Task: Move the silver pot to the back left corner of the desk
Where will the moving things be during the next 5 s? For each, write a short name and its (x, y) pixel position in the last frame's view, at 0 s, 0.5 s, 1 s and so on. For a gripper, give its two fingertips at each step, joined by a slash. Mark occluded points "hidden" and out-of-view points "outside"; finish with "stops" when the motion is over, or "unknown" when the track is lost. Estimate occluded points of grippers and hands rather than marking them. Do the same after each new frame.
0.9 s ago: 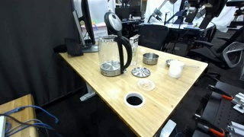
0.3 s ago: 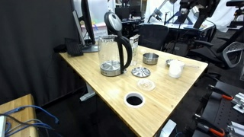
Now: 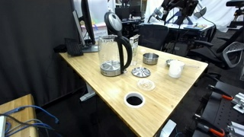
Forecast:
black robot gripper: (163, 21)/(179, 25) (159, 21)/(175, 25) (159, 28)/(174, 32) (150, 37)/(166, 41) (149, 39)/(165, 43) (150, 43)/(165, 46) (150, 50)/(164, 52) (150, 55)/(162, 56) (151, 56)/(159, 57) (153, 57)/(157, 58) (154, 57)/(156, 57)

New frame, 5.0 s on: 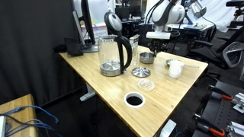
silver pot: (147, 58) (148, 57) (149, 53) (150, 49) (153, 51) (157, 59) (160, 71) (161, 87) (153, 99) (142, 103) (142, 101)
black robot gripper: (154, 57)/(156, 57) (155, 55)/(156, 55) (156, 51)/(158, 51) (158, 46)/(159, 47) (162, 47)/(163, 47) (167, 53)/(168, 53) (168, 62)/(170, 61) (167, 73)/(169, 72) (158, 84)/(159, 83) (148, 91)/(150, 90) (146, 88)/(148, 87)

